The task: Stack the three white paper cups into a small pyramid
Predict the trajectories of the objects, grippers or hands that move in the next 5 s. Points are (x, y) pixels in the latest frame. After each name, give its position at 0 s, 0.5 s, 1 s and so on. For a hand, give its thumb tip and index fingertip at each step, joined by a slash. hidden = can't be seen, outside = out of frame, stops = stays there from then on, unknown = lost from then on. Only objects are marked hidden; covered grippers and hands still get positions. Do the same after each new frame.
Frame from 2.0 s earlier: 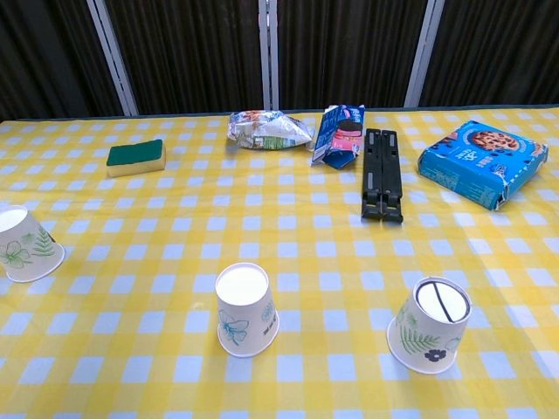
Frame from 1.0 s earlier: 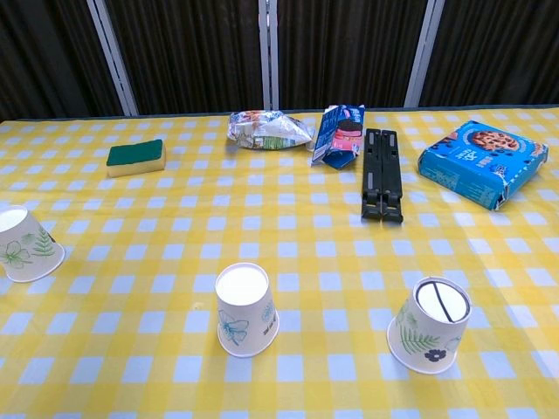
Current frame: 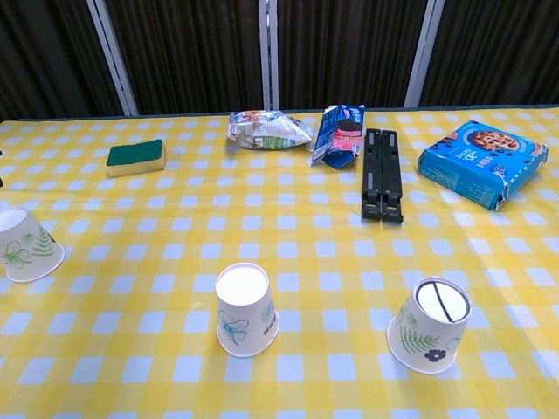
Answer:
white paper cup with green leaves: (24, 244) (27, 243) (38, 229) (90, 229) (163, 283) (191, 314) (204, 314) stops
white paper cup with blue flower: (246, 310) (246, 310) (246, 310) (246, 310) (248, 310) (262, 313) (271, 309) stops
left robot hand: (0, 249)/(2, 185) (0, 244)/(19, 203) (7, 227)/(36, 196) (54, 227)/(90, 192) (127, 279)/(168, 244) (155, 310)/(197, 270) (137, 311)/(192, 202) (23, 241)/(50, 146) outside outside outside
right robot hand: outside outside outside outside outside outside outside outside (556, 310)/(468, 210) (494, 334)/(412, 240) (472, 340)/(407, 265)

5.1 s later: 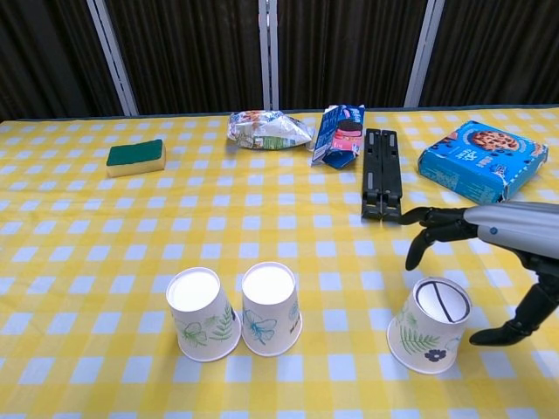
white paper cup with black stripe: (430, 326) (430, 327) (418, 302) (396, 233) (346, 211) (295, 226) (258, 241) (242, 251) (236, 256) (241, 256) (247, 256)
right robot hand: (471, 340)/(409, 269) (465, 332)/(425, 285) (447, 303)/(416, 258) (424, 232)/(397, 188) (374, 208)/(348, 162) (320, 223)/(296, 174) (281, 239)/(260, 188) (262, 249)/(243, 198) (256, 256)/(237, 206) (260, 256)/(236, 205) (300, 240)/(265, 179)

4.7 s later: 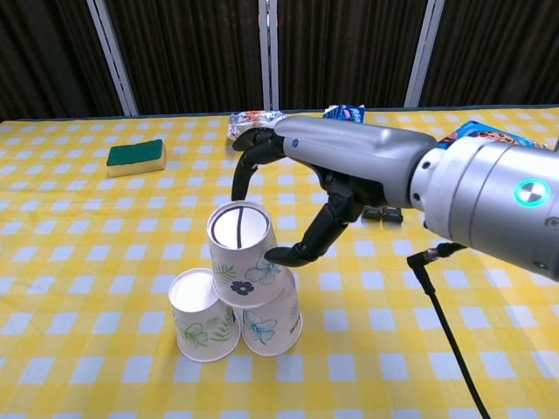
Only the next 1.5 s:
right robot hand: (266, 255)/(237, 203) (323, 230)/(284, 163) (369, 209)/(322, 132) outside

